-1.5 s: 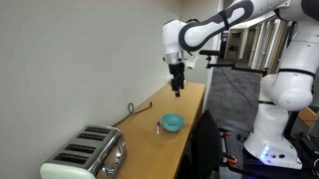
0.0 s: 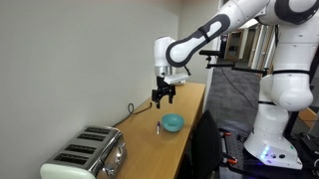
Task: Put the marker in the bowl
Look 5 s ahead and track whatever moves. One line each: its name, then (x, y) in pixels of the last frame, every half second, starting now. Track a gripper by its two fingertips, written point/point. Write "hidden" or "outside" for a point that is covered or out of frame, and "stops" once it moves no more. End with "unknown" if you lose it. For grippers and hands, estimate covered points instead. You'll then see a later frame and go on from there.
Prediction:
white marker with blue cap: (158, 128) (158, 128) (158, 128) (158, 128) (158, 128) (158, 128) (158, 128) (158, 128) (156, 127) (159, 123) (165, 119)
gripper: (169, 103)/(158, 108) (159, 115)/(146, 116) (158, 121)/(145, 122) (160, 125)/(147, 125) (161, 129)/(148, 129) (163, 130)/(151, 130) (161, 133)/(155, 133) (159, 133)/(157, 133) (156, 132)/(154, 132) (159, 127)/(157, 127) (169, 121)/(167, 121)

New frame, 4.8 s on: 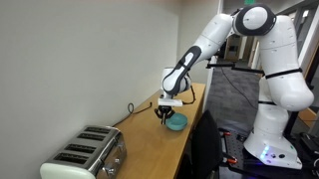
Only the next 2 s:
white marker with blue cap: (163, 119) (168, 120) (173, 121) (175, 122) (175, 122)
gripper: (164, 124)/(162, 124) (175, 120)/(173, 120) (179, 120)/(175, 120) (180, 118)/(169, 118) (180, 113)/(168, 115)

